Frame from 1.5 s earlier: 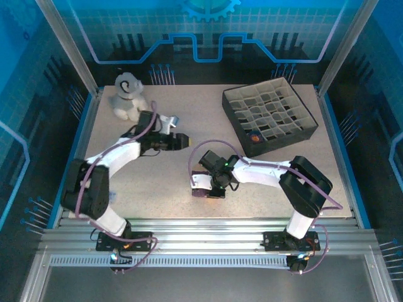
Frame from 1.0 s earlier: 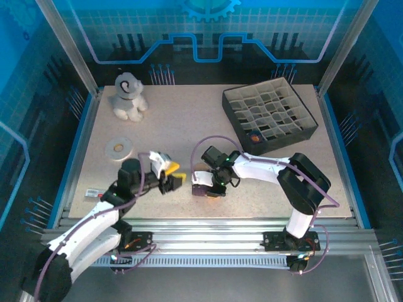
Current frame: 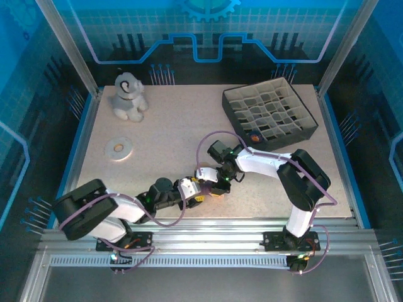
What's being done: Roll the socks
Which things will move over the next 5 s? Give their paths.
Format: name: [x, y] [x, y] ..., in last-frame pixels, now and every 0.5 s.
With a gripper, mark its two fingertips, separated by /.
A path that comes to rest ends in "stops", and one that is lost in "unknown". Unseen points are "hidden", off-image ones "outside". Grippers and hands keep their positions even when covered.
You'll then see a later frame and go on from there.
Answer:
robot's left gripper: [198, 180]/[204, 193] [203, 181]/[207, 192] [206, 189]/[206, 189] [205, 190]/[205, 190] [205, 186]/[205, 186] [205, 185]/[205, 185] [204, 185]/[204, 185] [203, 185]/[203, 185] [200, 185]/[202, 187] [192, 178]/[194, 179] [193, 175]/[195, 175]
robot's right gripper: [214, 192]/[214, 190] [215, 193]/[215, 191] [217, 194]/[217, 192] [220, 195]/[221, 187] [224, 188]/[227, 175] [215, 193]/[217, 180] [214, 192]/[214, 178] [213, 190]/[213, 181] [213, 188]/[213, 186] [215, 196]/[216, 194] [214, 197]/[215, 195]

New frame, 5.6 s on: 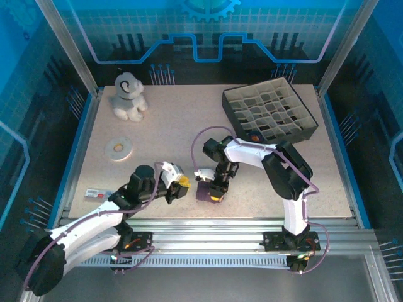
purple and tan socks: [208, 191] [210, 191] [211, 191] [214, 190] [218, 190] [220, 189] [222, 190] [222, 189] [221, 187] [220, 186] [217, 185]
robot's left gripper: [188, 178]/[191, 182] [202, 187]/[203, 199] [208, 184]/[208, 198] [211, 184]/[210, 198] [215, 189]/[215, 189] [218, 189]/[218, 189] [218, 190]/[218, 191] [217, 191]/[217, 191] [218, 187]/[218, 187] [219, 185]/[219, 185] [218, 184]/[218, 184]
robot's right gripper: [214, 197]/[215, 196] [215, 197]/[215, 196] [215, 197]/[216, 196] [217, 197]/[218, 195] [220, 196]/[222, 194] [221, 178]/[226, 173] [218, 180]/[223, 176] [219, 178]/[224, 175] [225, 165]/[231, 161] [236, 171]/[243, 164] [224, 191]/[227, 178]

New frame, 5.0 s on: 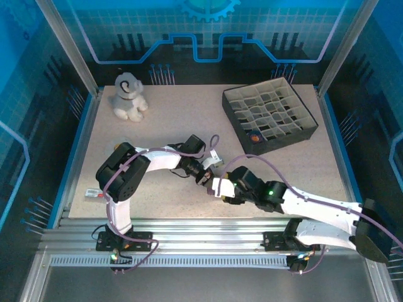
purple and tan socks: [217, 185] [215, 184] [212, 182] [210, 180] [210, 180] [211, 182] [211, 183] [212, 183] [214, 183] [217, 183] [220, 182]
robot's left gripper: [218, 184]/[218, 184] [217, 183]/[217, 183] [216, 183]/[216, 183] [214, 182]/[214, 183] [210, 177]/[212, 181] [199, 174]/[202, 180] [192, 175]/[196, 183] [200, 181]/[203, 190] [206, 182]/[209, 196] [211, 177]/[214, 192] [214, 177]/[216, 184]
robot's right gripper: [224, 191]/[227, 178] [225, 193]/[224, 179] [221, 192]/[219, 179] [219, 184]/[219, 182] stops

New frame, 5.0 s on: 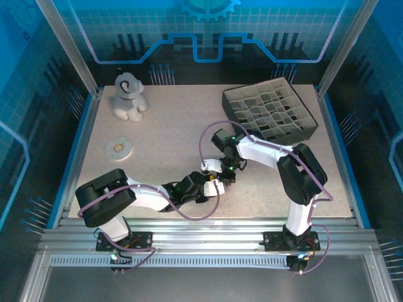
purple and tan socks: [220, 182] [218, 179] [217, 176] [218, 173] [218, 172] [219, 172] [219, 172] [220, 173] [220, 171] [219, 163] [217, 156]
robot's left gripper: [214, 177]/[216, 184] [217, 177]/[218, 179] [214, 172]/[214, 173] [212, 170]/[213, 171] [214, 173]/[215, 174] [214, 173]/[215, 174] [214, 173]/[216, 174] [216, 174]/[218, 175] [217, 175]/[218, 176] [215, 175]/[219, 179] [206, 169]/[213, 177]
robot's right gripper: [219, 184]/[219, 183] [223, 181]/[224, 175] [229, 168]/[234, 162] [235, 165]/[243, 165] [225, 167]/[233, 173] [219, 170]/[227, 178] [216, 166]/[225, 175] [214, 167]/[224, 178] [215, 171]/[221, 178] [214, 172]/[219, 176] [214, 160]/[219, 162]

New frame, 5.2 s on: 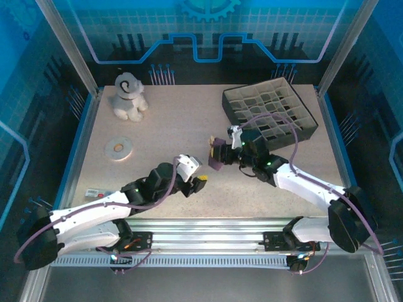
purple and tan socks: [217, 153] [244, 120] [263, 106] [266, 107] [266, 112] [267, 116] [266, 119] [261, 124] [259, 128] stops
grey fabric divider box: [269, 116] [269, 116] [269, 116] [269, 116] [270, 116] [274, 118] [275, 121] [274, 123] stops
robot's left gripper: [196, 164]/[205, 173] [189, 153]/[198, 159] [219, 129]/[228, 134] [236, 124]/[246, 126] [239, 123]/[248, 124] [240, 122]/[243, 122] [238, 122]/[240, 121] stops
robot's right gripper: [213, 148]/[218, 148] [242, 116]/[247, 114] [259, 105]/[265, 104] [263, 103]/[268, 102] [262, 111]/[267, 110] [266, 114]/[271, 113] [259, 120]/[264, 119] [257, 126]/[262, 125] [255, 129]/[264, 126] [255, 127]/[268, 122] [261, 113]/[272, 111]

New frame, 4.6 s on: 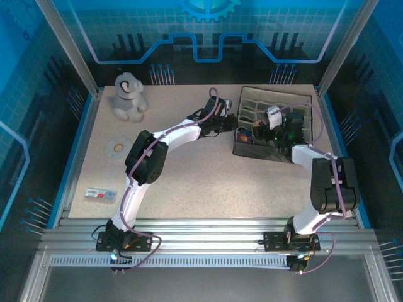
robot's left gripper: [236, 121]/[237, 121] [236, 121]/[237, 121] [236, 122]/[236, 121] [234, 122]/[238, 122] [224, 113]/[234, 114] [183, 117]/[203, 122] [143, 138]/[166, 144] [139, 142]/[161, 146] [140, 136]/[162, 141] [137, 134]/[158, 138] [136, 135]/[157, 138]
robot's right gripper: [255, 124]/[269, 119] [262, 115]/[269, 114] [257, 121]/[262, 121] [259, 122]/[265, 122] [270, 108]/[283, 107] [283, 134]/[306, 135] [283, 145]/[306, 147] [277, 139]/[299, 139] [280, 133]/[302, 134] [271, 138]/[293, 136] [266, 141]/[288, 139]

